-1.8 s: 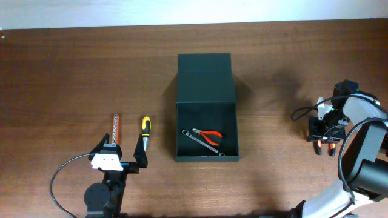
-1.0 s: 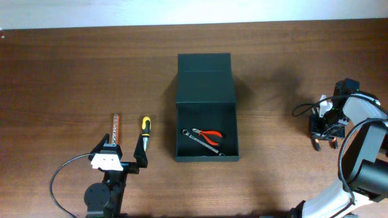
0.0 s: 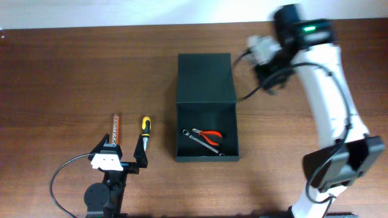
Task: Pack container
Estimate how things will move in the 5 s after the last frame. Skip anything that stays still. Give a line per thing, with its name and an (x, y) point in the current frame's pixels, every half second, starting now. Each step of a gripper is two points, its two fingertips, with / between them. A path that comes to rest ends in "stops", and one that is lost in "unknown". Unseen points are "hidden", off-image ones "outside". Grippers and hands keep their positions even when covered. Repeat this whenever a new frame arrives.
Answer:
robot's left gripper: (109, 134)/(141, 136) (109, 134)/(141, 136) (109, 134)/(141, 136) (109, 134)/(141, 136) (109, 134)/(141, 136) (109, 134)/(141, 136) (109, 134)/(141, 136) (109, 134)/(141, 136) (109, 134)/(141, 136) (109, 134)/(141, 136) (118, 132)/(149, 138)
robot's right gripper: (259, 84)/(259, 84) (205, 110)/(205, 110) (206, 115)/(207, 115) (208, 131)/(208, 130) (210, 137)/(210, 137) (211, 142)/(211, 142) (204, 147)/(218, 137) (204, 102)/(232, 85) (307, 60)/(350, 59) (331, 83)/(367, 92) (321, 93)/(355, 102)

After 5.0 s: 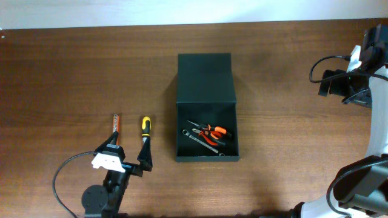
robot's left gripper: (118, 132)/(149, 138) (110, 107)/(145, 110) (117, 115)/(147, 109) (129, 112)/(159, 110) (124, 122)/(153, 120) (130, 131)/(157, 128) (131, 125)/(158, 123) (132, 123)/(159, 122) (132, 123)/(158, 122) (131, 127)/(158, 126) (132, 127)/(158, 126)

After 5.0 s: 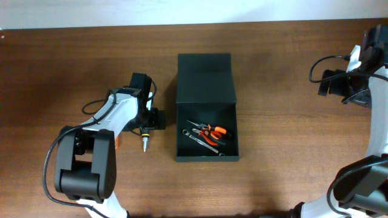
yellow-and-black screwdriver: (145, 133) (145, 133) (145, 133) (145, 133) (143, 115) (141, 96) (194, 99) (206, 112) (204, 116) (201, 121) (199, 124)
robot's left gripper: (132, 127)/(158, 126) (132, 127)/(158, 126) (131, 129)/(158, 128) (137, 129)/(151, 128) (141, 130)/(148, 130) (141, 86)/(149, 86) (204, 94)/(212, 99) (213, 111)/(219, 116) (211, 124)/(217, 129) (210, 124)/(217, 130) (202, 89)/(225, 105)

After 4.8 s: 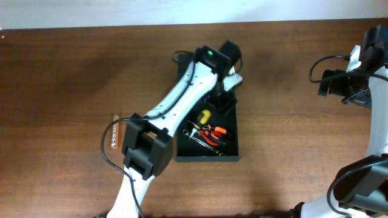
yellow-and-black screwdriver: (200, 124) (196, 124) (192, 125) stops
robot's left gripper: (207, 100)/(227, 115) (192, 68)/(218, 83) (113, 42)/(149, 47) (75, 104)/(110, 97) (80, 123)/(111, 116) (86, 124)/(115, 121) (102, 128)/(129, 129) (98, 129)/(126, 129) (101, 133)/(128, 133) (101, 130)/(128, 129) (98, 131)/(125, 128)

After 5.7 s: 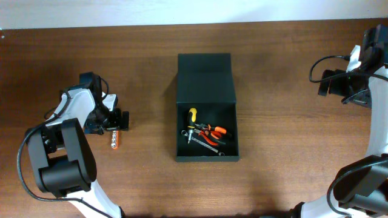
orange socket rail: (115, 131) (115, 131) (115, 131) (115, 131) (115, 131) (116, 127) (118, 91) (192, 105) (215, 119) (214, 124) (212, 124)
robot's left gripper: (98, 131)/(125, 128) (98, 131)/(124, 128) (98, 131)/(125, 128) (104, 130)/(118, 129) (109, 131)/(115, 130) (111, 127)/(115, 127) (124, 88)/(128, 88) (206, 111)/(208, 114) (213, 123)/(215, 126) (215, 124)/(218, 126) (205, 123)/(219, 136)

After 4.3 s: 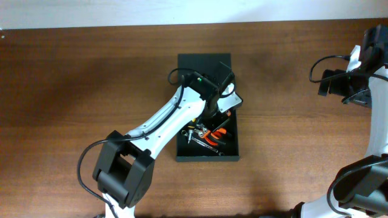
robot's left gripper: (214, 125)/(216, 127) (208, 125)/(216, 133) (213, 103)/(232, 120) (180, 38)/(212, 52) (119, 40)/(150, 35) (140, 63)/(140, 63) (156, 76)/(156, 76) (160, 82)/(160, 82) (166, 93)/(166, 93) (173, 95)/(173, 95) (174, 95)/(174, 95)
robot's right gripper: (321, 93)/(354, 101) (321, 93)/(354, 101) (321, 93)/(354, 101) (321, 92)/(354, 101) (311, 75)/(341, 84) (289, 73)/(289, 73) (257, 84)/(257, 84) (252, 87)/(252, 87) (251, 86)/(251, 86) (249, 89)/(249, 89) (247, 90)/(247, 90)

